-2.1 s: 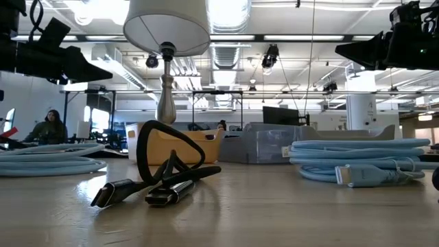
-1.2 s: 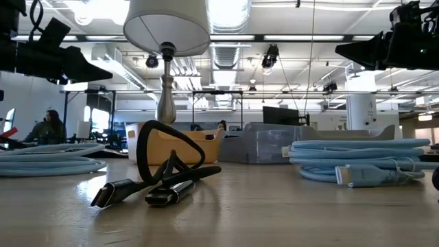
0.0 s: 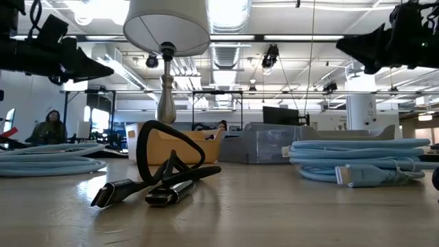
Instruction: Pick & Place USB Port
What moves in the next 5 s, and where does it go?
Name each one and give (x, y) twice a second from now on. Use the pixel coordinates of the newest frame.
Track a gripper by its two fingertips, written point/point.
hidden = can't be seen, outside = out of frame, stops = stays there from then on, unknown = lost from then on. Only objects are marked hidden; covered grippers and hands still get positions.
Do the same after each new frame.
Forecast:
light blue coiled cable: (45, 160) (45, 160) (45, 160) (45, 160) (45, 160) (55, 149) (106, 92) (157, 74) (174, 102) (178, 128) (179, 137)
robot's left gripper: (110, 75)/(112, 74) (112, 22)/(111, 17) (122, 40)/(122, 38) (111, 86)/(110, 83) (73, 151)/(70, 151) (74, 161)/(73, 161) (121, 97)/(121, 97) (156, 61)/(156, 62) (169, 85)/(170, 85) (166, 111)/(167, 112) (165, 108)/(170, 114)
robot's right gripper: (337, 43)/(336, 45) outside (301, 23)/(300, 30) (279, 54)/(278, 60) (274, 72)/(273, 75) stops

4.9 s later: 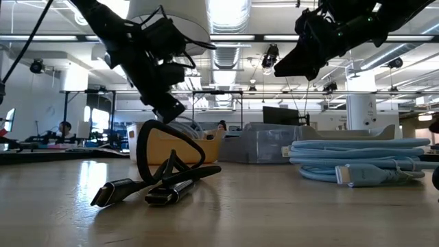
light blue coiled cable: (358, 152) (358, 152) (356, 151) (354, 148) (352, 147) (347, 146) (339, 133) (288, 77) (219, 65) (191, 104) (185, 120)
light blue coiled cable with large plugs: (365, 171) (365, 171) (365, 171) (365, 171) (363, 170) (357, 169) (355, 171) (351, 170) stops
robot's left gripper: (167, 111)/(171, 115) (164, 93)/(171, 100) (168, 95)/(175, 102) (168, 95)/(175, 102) (168, 96)/(174, 102) (167, 97)/(174, 103) (167, 97)/(174, 103) (167, 96)/(174, 103) (166, 74)/(173, 79) (164, 71)/(170, 71) (160, 74)/(166, 74)
robot's right gripper: (274, 70)/(274, 75) (277, 62)/(275, 73) (318, 120)/(312, 130) (325, 150)/(319, 154) (320, 140)/(315, 143) (317, 159)/(312, 160) (309, 150)/(309, 150) (261, 82)/(261, 82) (227, 56)/(227, 56) (199, 85)/(200, 85) (190, 103)/(192, 101)

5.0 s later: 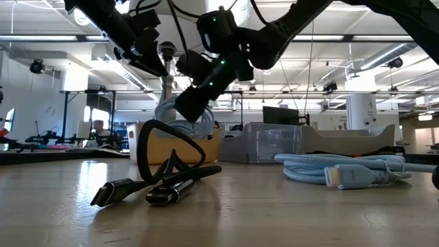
light blue coiled cable: (185, 120) (184, 129) (184, 132) stops
light blue coiled cable with large plugs: (351, 170) (351, 170) (351, 170) (351, 170) (351, 170) (364, 171) (281, 122) (243, 84) (228, 71) (219, 67) (212, 83)
robot's left gripper: (160, 74)/(166, 74) (160, 74)/(166, 74) (158, 80)/(164, 79) (181, 77)/(185, 70) (195, 87)/(200, 81) (196, 84)/(200, 78) (201, 78)/(205, 66) (205, 68)/(208, 53) (209, 60)/(211, 45) (212, 53)/(213, 40) (207, 64)/(208, 63)
robot's right gripper: (190, 103)/(192, 101) (194, 105)/(200, 99) (232, 89)/(236, 87) (301, 96)/(300, 100) (349, 154)/(348, 157) (345, 176)/(344, 175) (279, 116)/(279, 115) (250, 74)/(251, 74) (238, 62)/(238, 62) (231, 60)/(232, 60) (236, 69)/(238, 67)

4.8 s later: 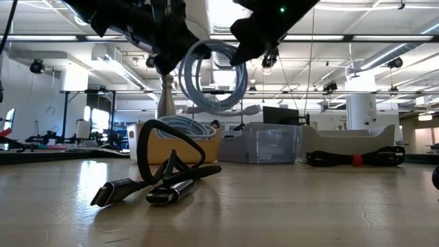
light blue coiled cable: (180, 141) (180, 141) (180, 141) (179, 141) (178, 141) (173, 142) (168, 142) stops
light blue coiled cable: (184, 132) (184, 132) (184, 132) (182, 133) (181, 134) (177, 134) (172, 134) stops
light blue coiled cable with large plugs: (214, 77) (209, 91) (176, 102) (172, 114) (168, 126) (163, 128) (158, 129) stops
black cable bundle with red strap: (356, 158) (356, 158) (356, 158) (356, 158) (356, 158) (356, 158) (356, 158) (356, 158) (358, 158) (360, 158) (372, 159)
orange plastic bin: (175, 144) (175, 144) (175, 144) (174, 144) (173, 144) (168, 144) (163, 145) stops
robot's left gripper: (211, 56)/(211, 54) (203, 72)/(203, 71) (173, 83)/(173, 83) (160, 110)/(160, 109) (150, 118)/(154, 117) (132, 116)/(138, 116) (132, 94)/(138, 92) (142, 88)/(147, 84) (147, 84)/(152, 79) stops
robot's right gripper: (232, 64)/(234, 63) (235, 66)/(239, 63) (238, 65)/(243, 61) (238, 65)/(243, 61) (238, 66)/(244, 62) (241, 69)/(247, 65) (268, 93)/(270, 89) (343, 137)/(343, 133) (329, 159)/(331, 154) (332, 164)/(334, 160) (325, 159)/(325, 159)

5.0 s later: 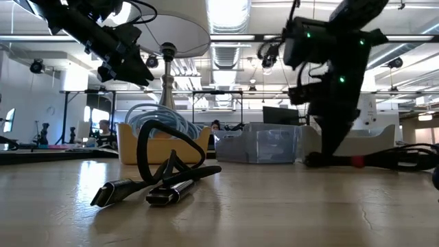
black cable bundle with red strap: (372, 159) (300, 116) (268, 108) (267, 131) (269, 144) (269, 148) (269, 152) stops
short black looped cable: (160, 167) (160, 167) (160, 167) (160, 167) (160, 167) (160, 167) (160, 167) (160, 167) (160, 167) (183, 168) (225, 160)
robot's left gripper: (147, 84)/(152, 79) (146, 85)/(151, 81) (146, 86)/(151, 81) (146, 86)/(151, 82) (146, 86)/(151, 82) (147, 86)/(151, 81) (161, 64)/(160, 56) (177, 62)/(167, 56) (206, 84)/(192, 81) (201, 163)/(181, 167) (196, 174)/(189, 176)
robot's right gripper: (325, 159)/(325, 159) (264, 98)/(264, 98) (244, 72)/(244, 72) (248, 111)/(248, 111) (239, 123)/(242, 123) (231, 104)/(234, 106) (254, 100)/(255, 102) (297, 100)/(296, 103) (310, 100)/(310, 103) (300, 89)/(298, 92) (298, 87)/(296, 91)

